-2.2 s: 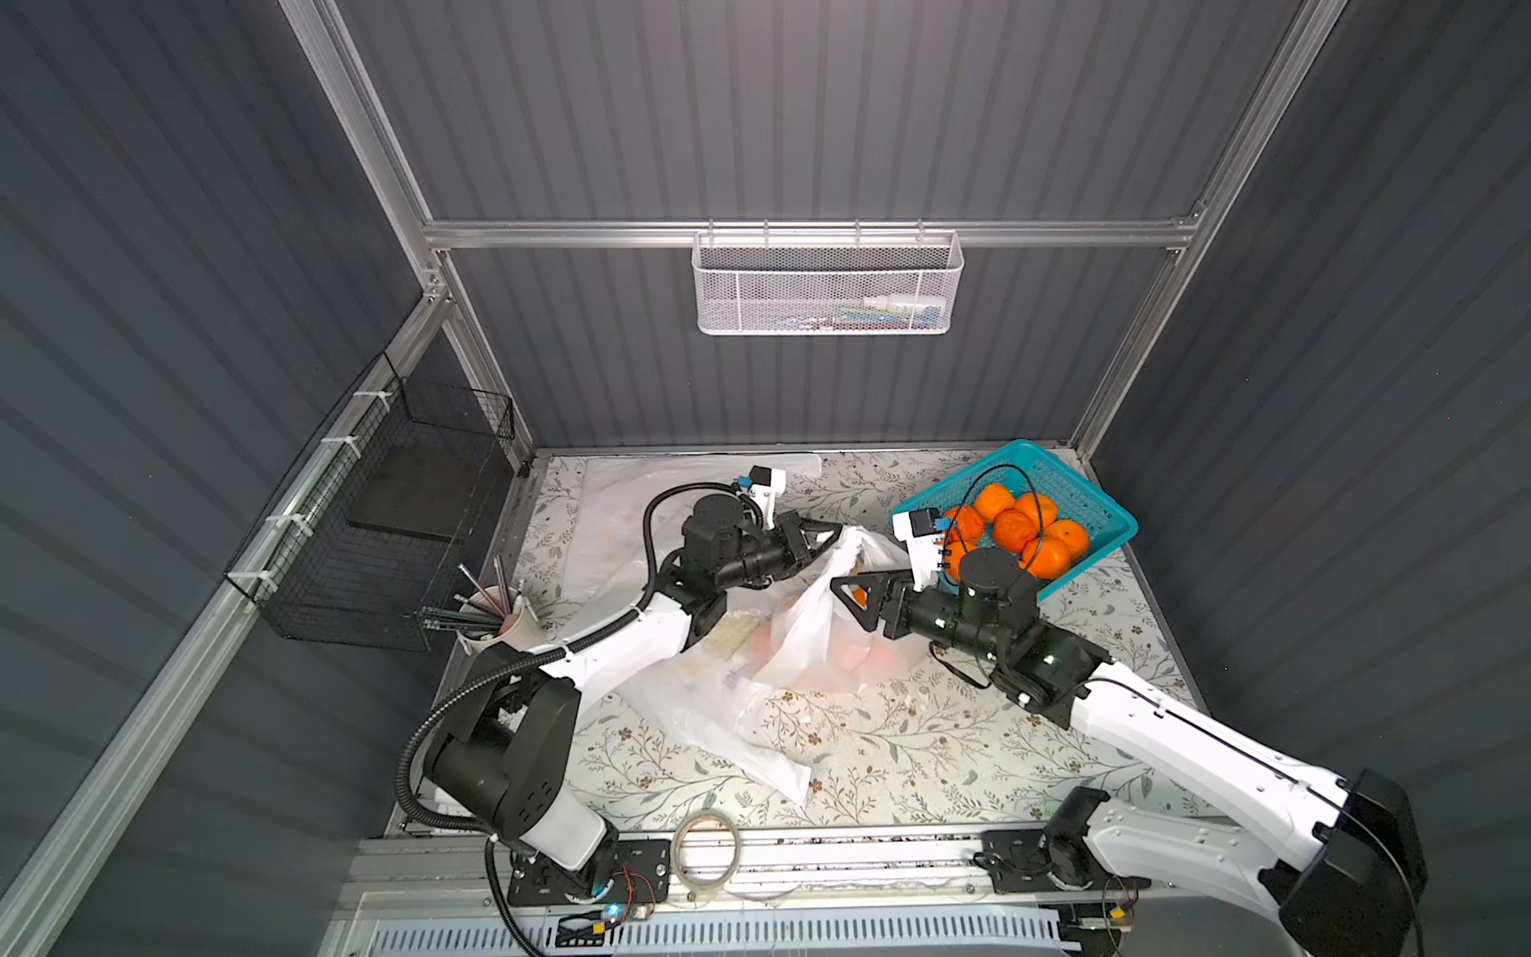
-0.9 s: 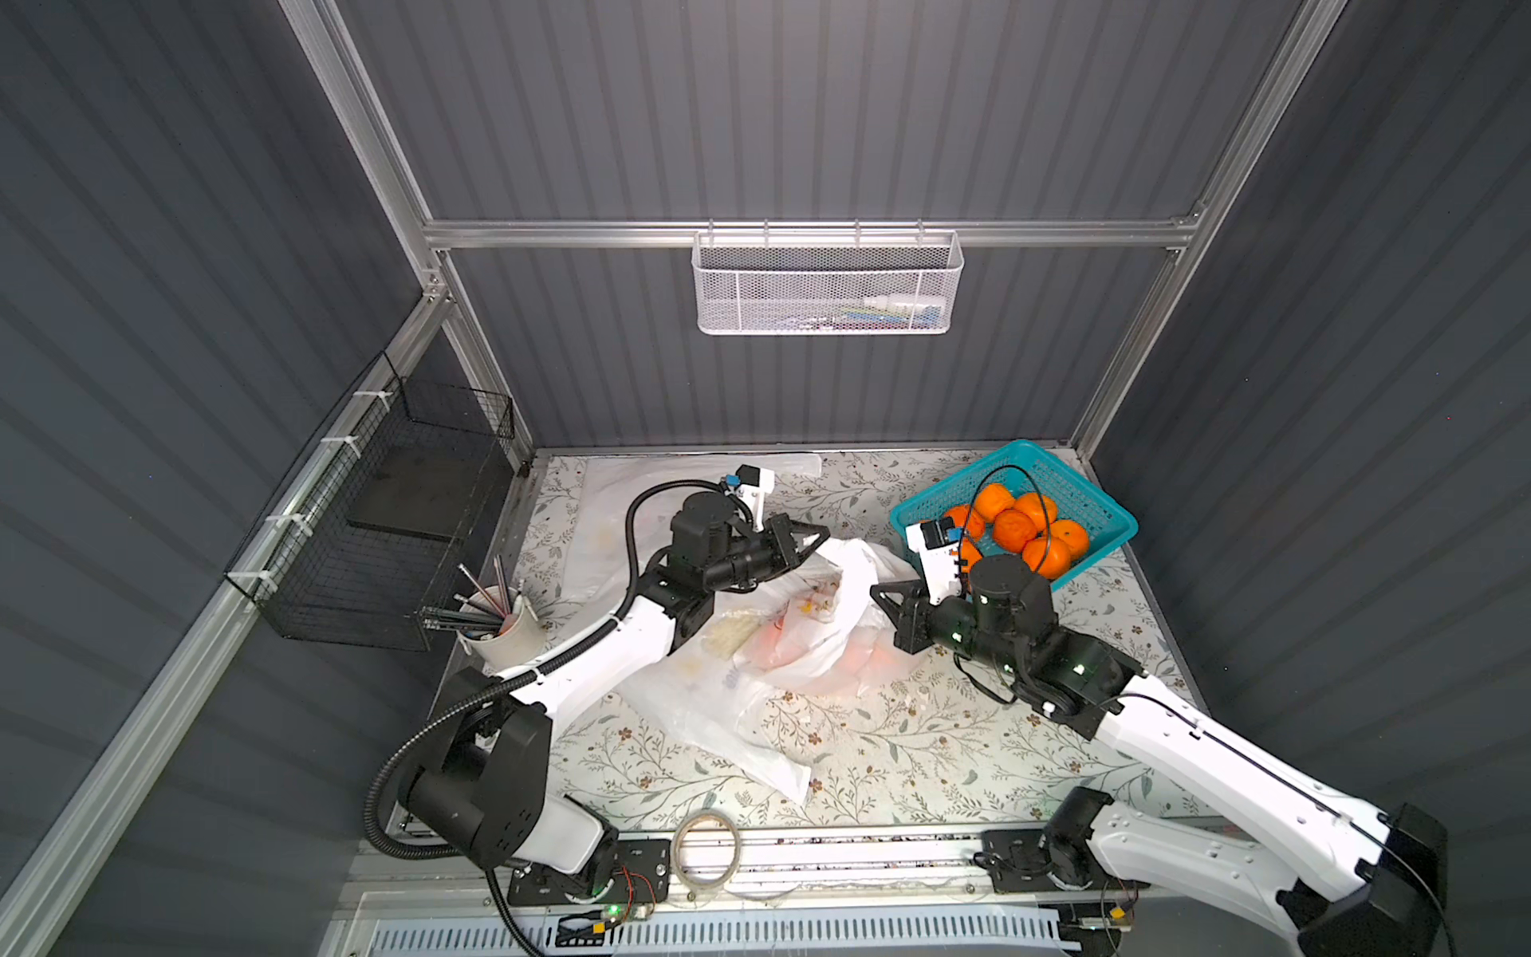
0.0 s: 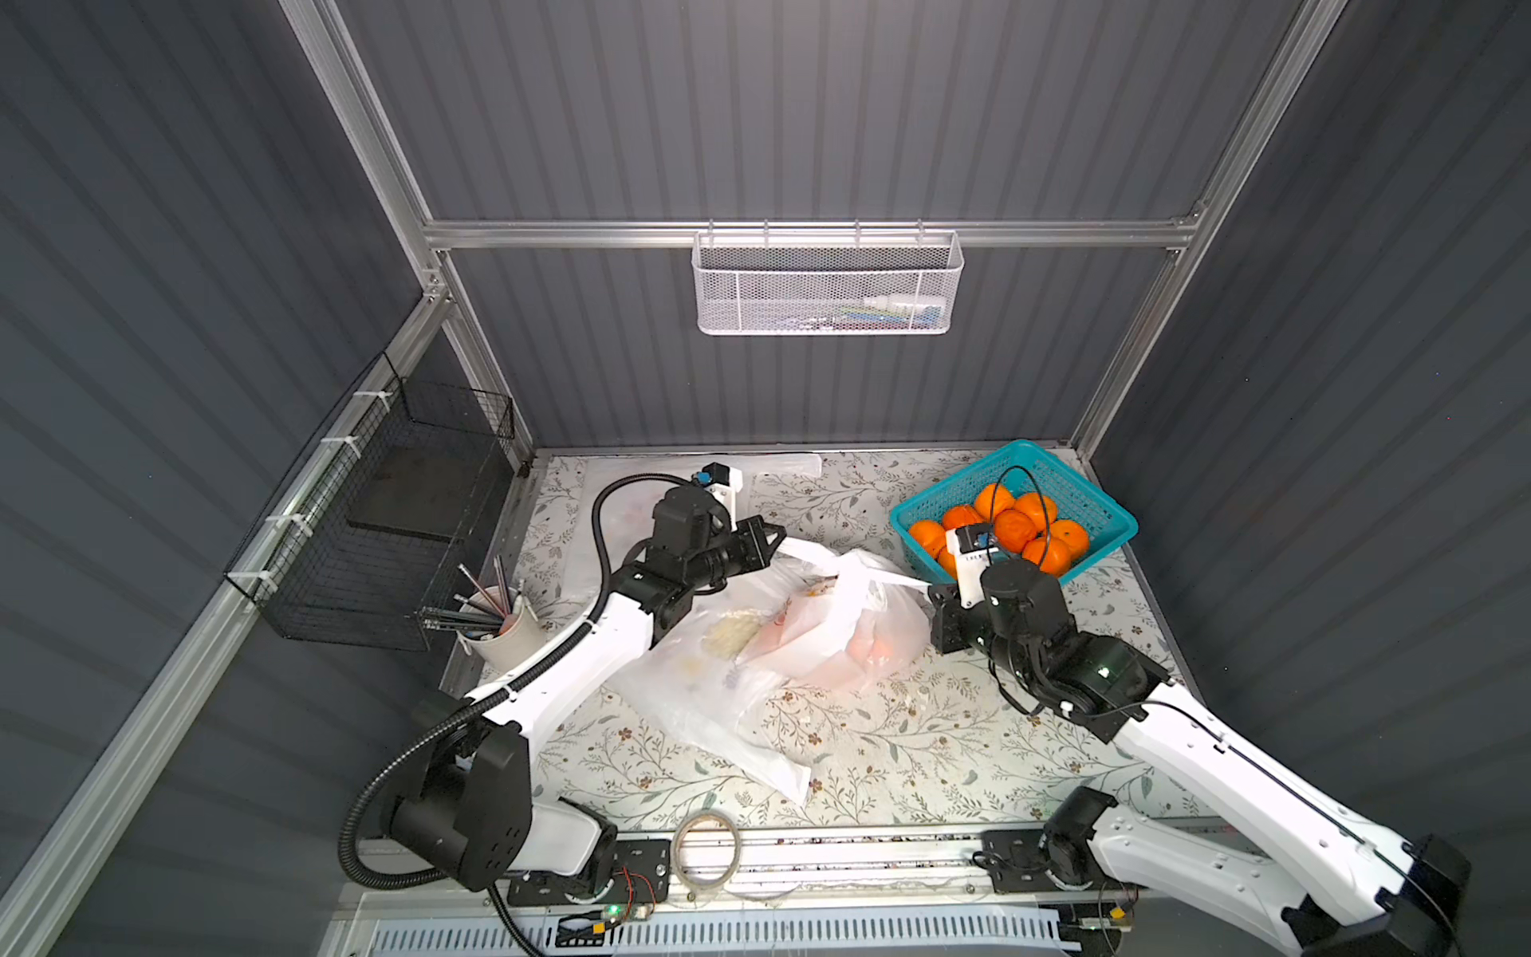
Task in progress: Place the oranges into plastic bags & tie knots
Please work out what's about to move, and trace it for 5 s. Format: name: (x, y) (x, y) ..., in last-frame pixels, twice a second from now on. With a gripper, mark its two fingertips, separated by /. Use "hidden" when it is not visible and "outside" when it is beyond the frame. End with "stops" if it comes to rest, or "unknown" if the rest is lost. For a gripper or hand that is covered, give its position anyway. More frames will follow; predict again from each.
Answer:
robot's left gripper: (781, 531)/(781, 530) (777, 531)/(777, 531) (778, 529)/(779, 529) (768, 526)/(783, 522) (718, 535)/(753, 505) (781, 590)/(797, 541) (793, 576)/(800, 537) (780, 565)/(786, 533) (786, 553)/(791, 525) (788, 532)/(792, 516) (801, 541)/(806, 518)
robot's right gripper: (929, 586)/(930, 586) (908, 610)/(946, 586) (884, 637)/(913, 601) (897, 597)/(898, 596) stops

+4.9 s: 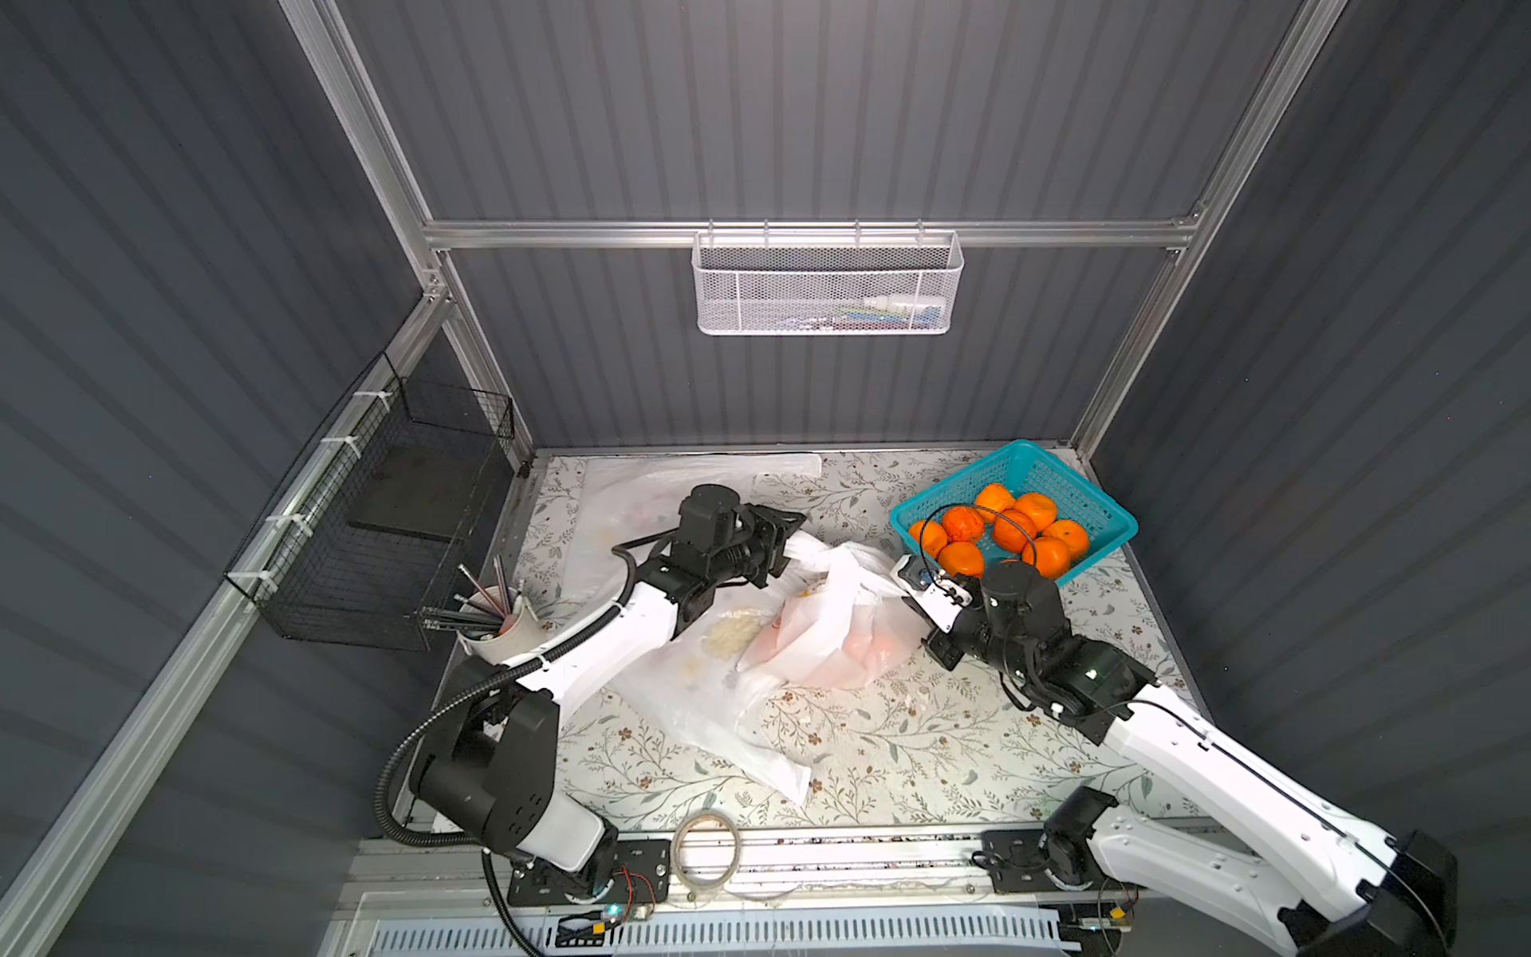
white plastic bag with red print: (832, 620) (835, 620) (843, 613) (847, 626) (847, 607) (849, 544) (840, 516) (850, 508) stops
robot's left gripper: (799, 540)/(805, 517) (800, 530)/(801, 530) (784, 527)/(784, 526) (767, 559)/(767, 559) (754, 557)/(754, 556) (756, 474)/(756, 473) (752, 451)/(753, 450) (729, 463)/(747, 448) (683, 478)/(726, 476) (721, 628)/(757, 649) (733, 664)/(766, 689)
robot's right gripper: (902, 594)/(903, 594) (905, 593)/(905, 592) (947, 570)/(948, 570) (977, 586)/(978, 586) (983, 585)/(983, 585) (992, 503)/(992, 503) (970, 472)/(971, 471) (982, 469)/(1000, 467) (1014, 492)/(1080, 494) (979, 536)/(1028, 542) (984, 538)/(1036, 545)

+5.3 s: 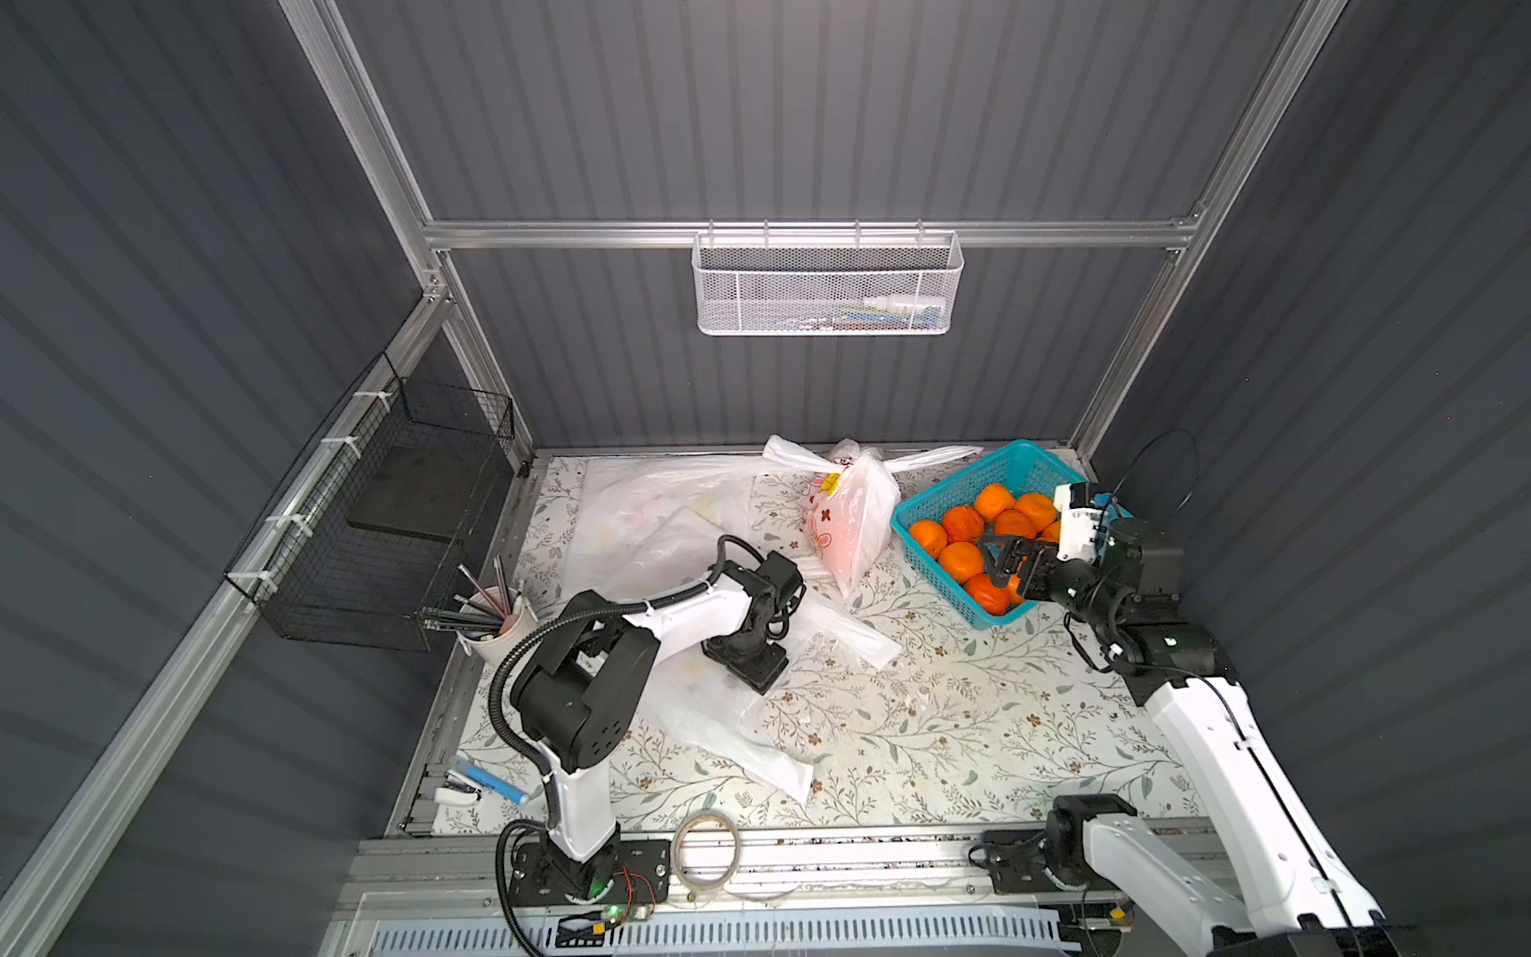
white plastic bag with yellow print: (720, 656) (720, 650) (723, 643) (742, 626) (779, 611) (800, 604) stops
orange: (962, 524) (962, 524) (962, 524) (962, 524) (962, 524) (962, 524) (962, 524) (954, 551) (943, 585) (923, 600) (873, 548)
robot's left gripper: (735, 665)/(765, 688) (748, 664)/(757, 671) (748, 648)/(749, 648) (764, 591)/(765, 591) (806, 547)/(807, 547) (819, 538)/(819, 537) (819, 538)/(820, 538) (820, 536)/(821, 536) (821, 534)/(821, 534) (821, 544)/(822, 544) (844, 539)/(844, 539)
robot's right gripper: (984, 538)/(1036, 545) (985, 539)/(1037, 545) (986, 540)/(1038, 546) (983, 545)/(1032, 559) (962, 536)/(1006, 554) (961, 511)/(997, 540) (949, 509)/(975, 534) (965, 511)/(986, 532) (988, 551)/(1010, 567) (909, 579)/(926, 591) (868, 543)/(886, 552)

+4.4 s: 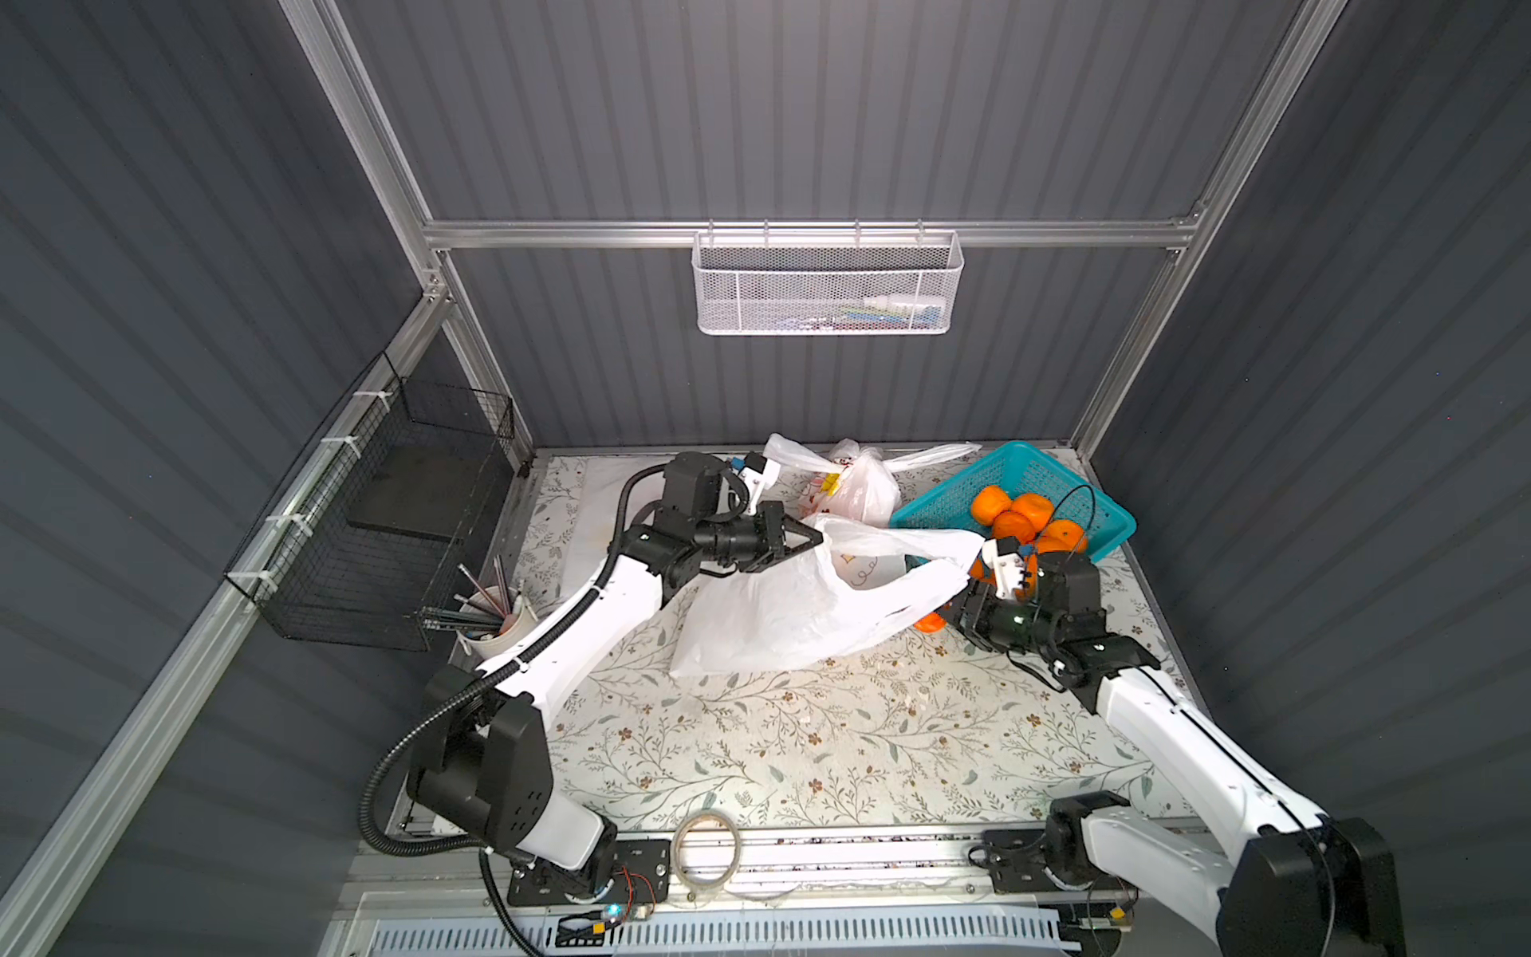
orange: (935, 612) (873, 548) hidden hidden hidden hidden hidden hidden hidden hidden hidden
robot's left gripper: (821, 539)/(822, 538) (839, 540)/(839, 540) (842, 542)/(842, 542) (815, 543)/(815, 543) (796, 539)/(796, 539) (785, 533)/(785, 532) (762, 528)/(763, 528) stops
robot's right gripper: (921, 592)/(939, 606) (874, 544)/(891, 553) (862, 548)/(890, 560) (879, 554)/(912, 564) (924, 567)/(963, 581) (964, 561)/(1004, 577) (973, 540)/(1011, 560) (924, 535)/(962, 542) (909, 539)/(942, 541) (905, 537)/(938, 540) (947, 539)/(974, 544)

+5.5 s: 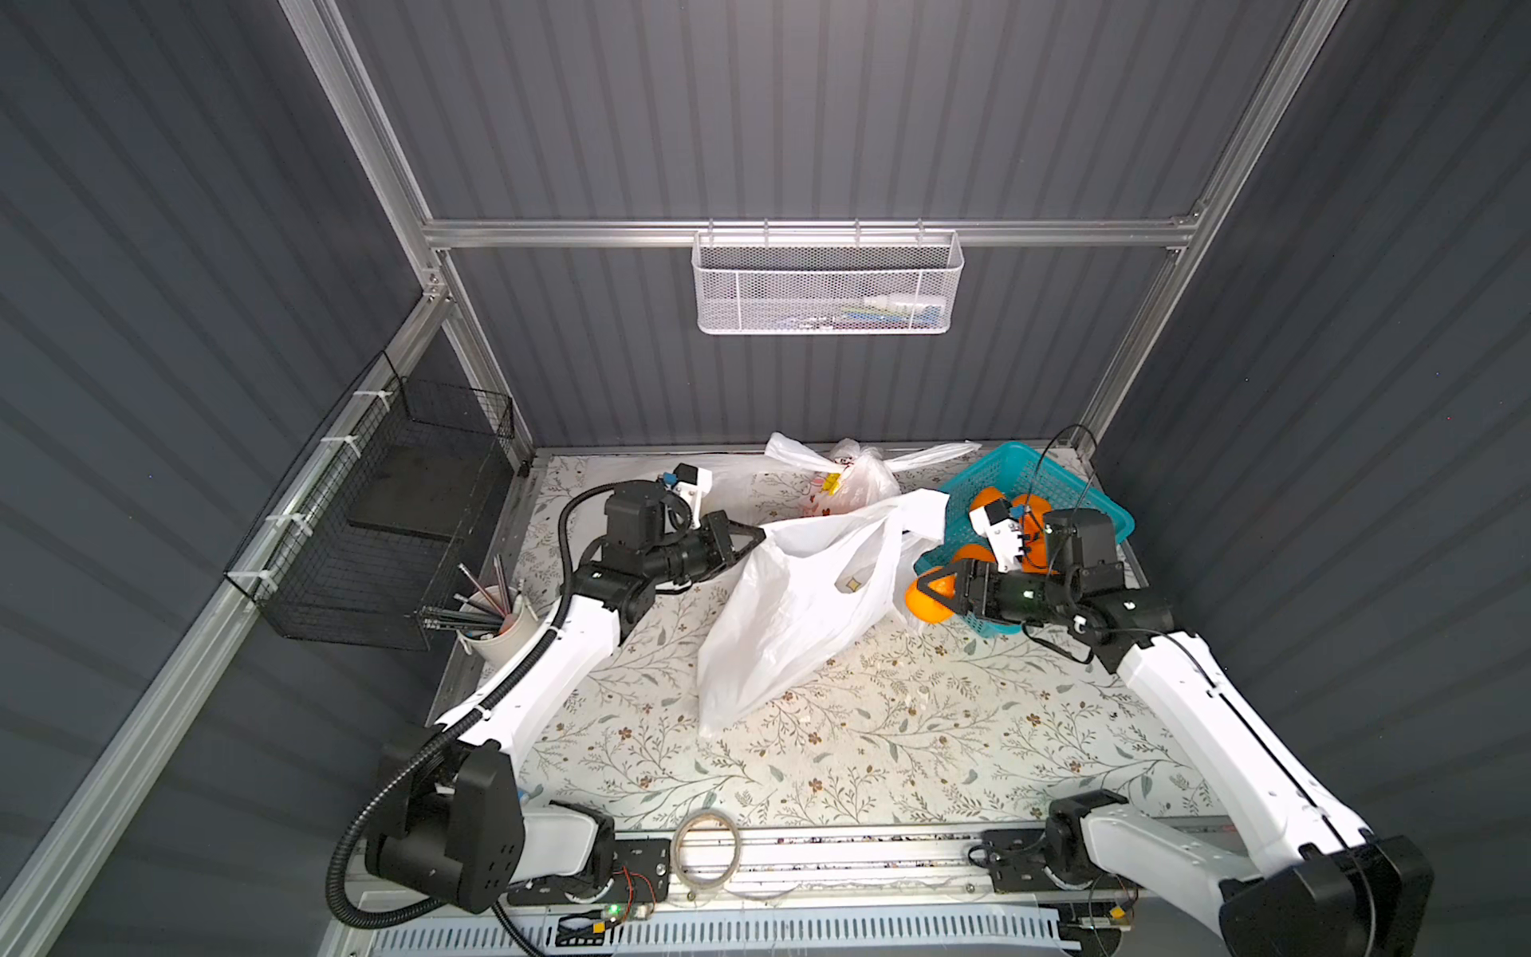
orange: (931, 601) (875, 585) hidden hidden hidden hidden hidden hidden hidden hidden hidden
orange: (974, 565) hidden hidden (971, 567) (971, 567) (974, 568) (969, 567) (905, 593) (861, 577) hidden hidden
robot's right gripper: (920, 582)/(941, 586) (869, 558)/(892, 564) (881, 551)/(916, 557) (961, 558)/(1007, 569) (956, 545)/(1008, 553) (954, 554)/(986, 558) (965, 543)/(998, 549) (890, 572)/(914, 577) (853, 548)/(887, 555) (907, 568)/(951, 572) (972, 540)/(1028, 549)

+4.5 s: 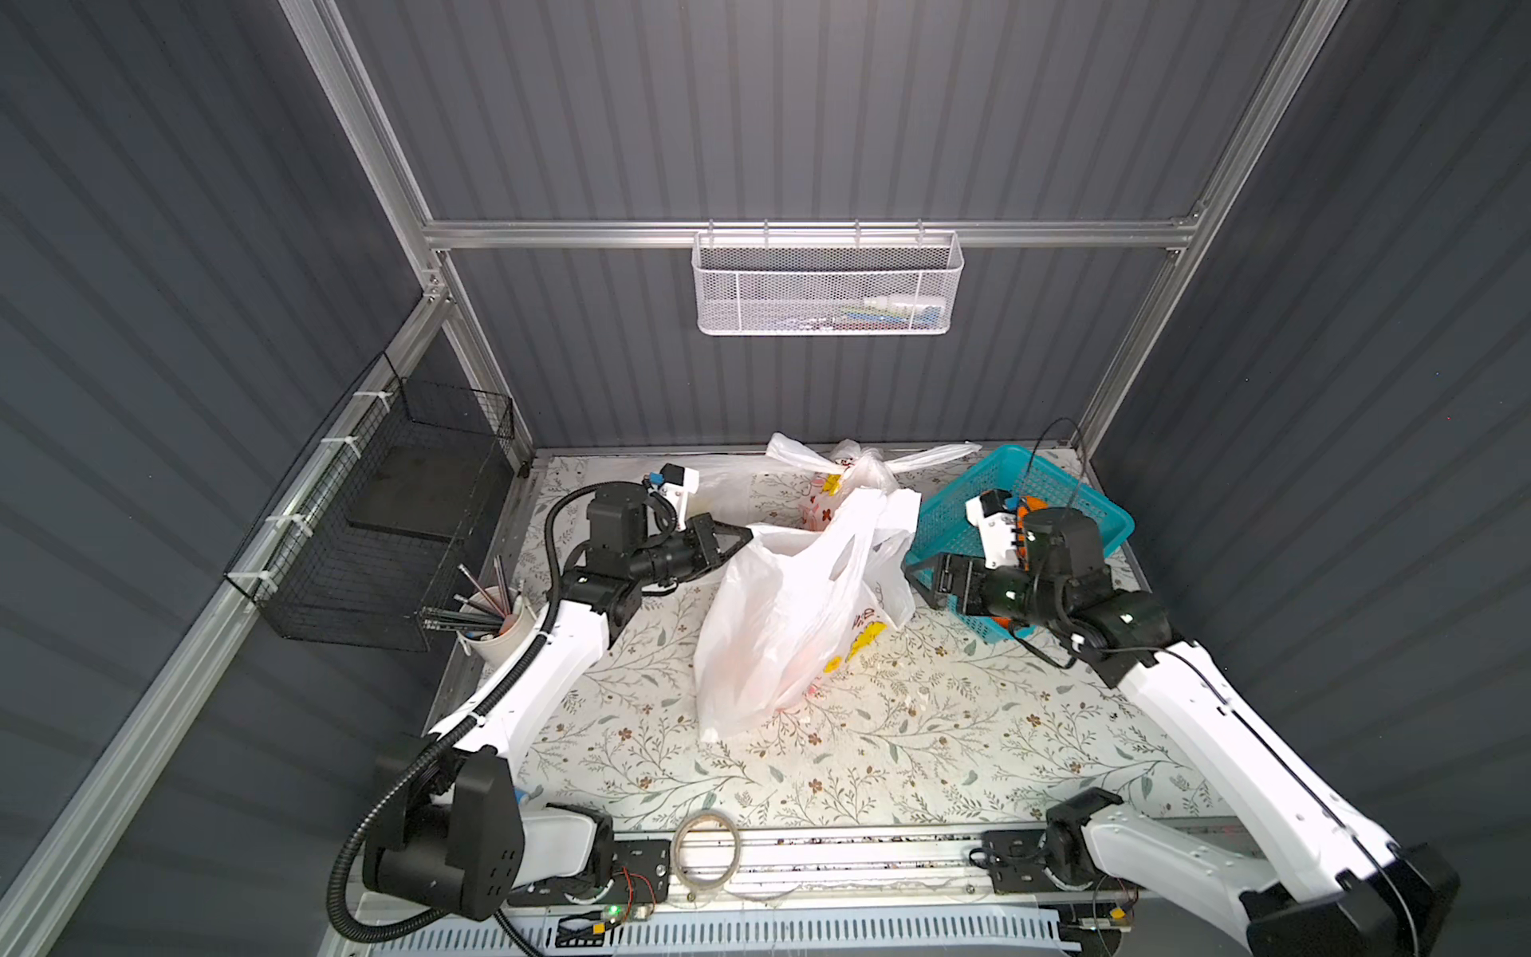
orange: hidden hidden (1012, 541) (1010, 541) (965, 558) (909, 579) (885, 565) hidden hidden hidden hidden
robot's right gripper: (907, 568)/(951, 572) (972, 540)/(1028, 549) (987, 526)/(1041, 523) (986, 533)/(1020, 532) (993, 521)/(1029, 527) (896, 564)/(915, 571) (869, 545)/(892, 554) (863, 564)/(896, 573) (943, 570)/(990, 578) (963, 526)/(1014, 519) (966, 517)/(1008, 491)

